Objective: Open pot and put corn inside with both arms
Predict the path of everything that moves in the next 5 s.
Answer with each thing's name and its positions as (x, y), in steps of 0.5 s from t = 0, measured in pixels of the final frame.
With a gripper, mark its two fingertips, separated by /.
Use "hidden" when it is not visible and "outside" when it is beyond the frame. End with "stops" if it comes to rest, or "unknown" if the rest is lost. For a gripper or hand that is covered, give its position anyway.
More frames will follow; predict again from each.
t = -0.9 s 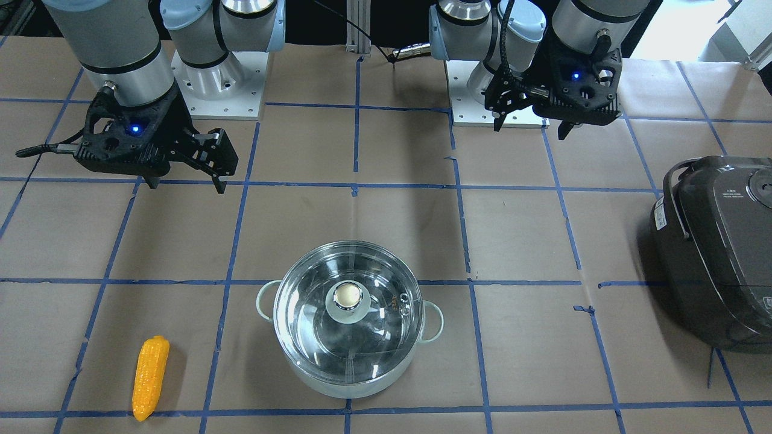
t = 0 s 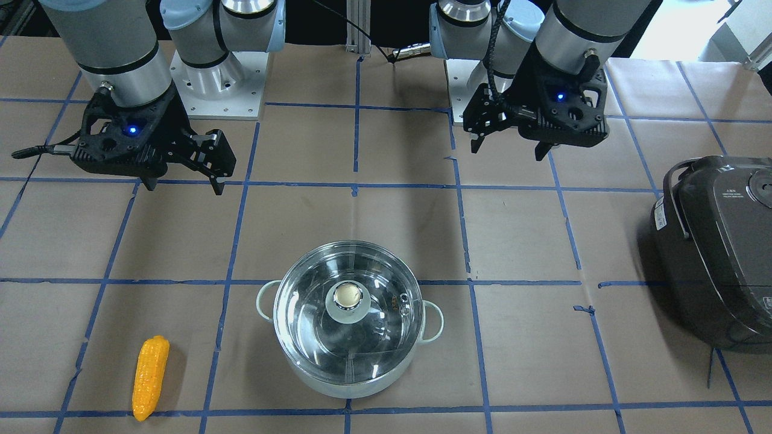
yellow corn cob: (151, 377) (151, 377) (151, 377) (147, 374) (137, 367) (148, 352) (200, 325) (252, 298) (321, 306) (351, 322) (347, 332)
glass pot lid with knob: (349, 310) (349, 310) (349, 310) (349, 310) (349, 310) (368, 310) (423, 310) (478, 310) (548, 323) (572, 333) (554, 339)
robot's left gripper: (537, 156)/(479, 149) (454, 217)/(393, 208) (397, 289)/(338, 283) (389, 302)/(333, 299) (376, 297)/(321, 295) (368, 298)/(328, 296) (363, 294)/(333, 293) (449, 285)/(417, 282) (581, 306)/(552, 299) (588, 328)/(562, 322) (569, 330)/(545, 326)
robot's right gripper: (220, 193)/(158, 189) (181, 252)/(119, 247) (170, 369)/(117, 366) (160, 392)/(115, 390) (156, 389)/(135, 388) (137, 355)/(113, 355) (155, 324)/(129, 323) (241, 308)/(216, 308) (351, 305)/(328, 307) (361, 324)/(340, 326) (358, 304)/(315, 308)

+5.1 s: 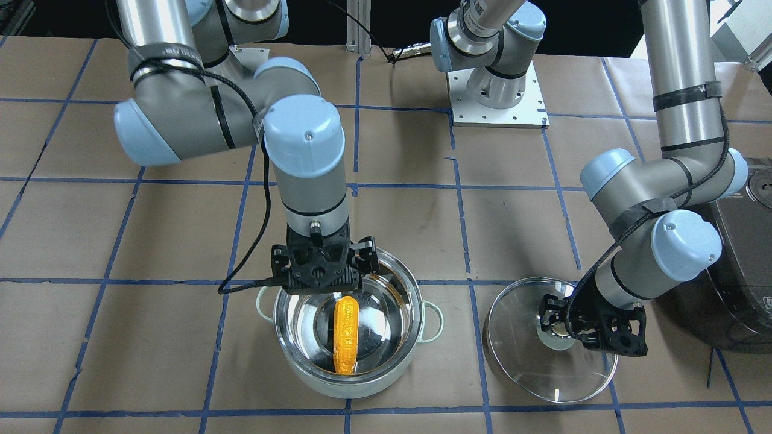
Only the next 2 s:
robot's left gripper: (568, 330)/(544, 326) (574, 326)/(534, 320) (578, 246)/(525, 239) (582, 152)/(525, 145) (570, 144)/(513, 138)
robot's right gripper: (356, 291)/(307, 295) (317, 198)/(257, 199) (290, 142)/(237, 141) (266, 142)/(209, 138) (244, 144)/(183, 138)

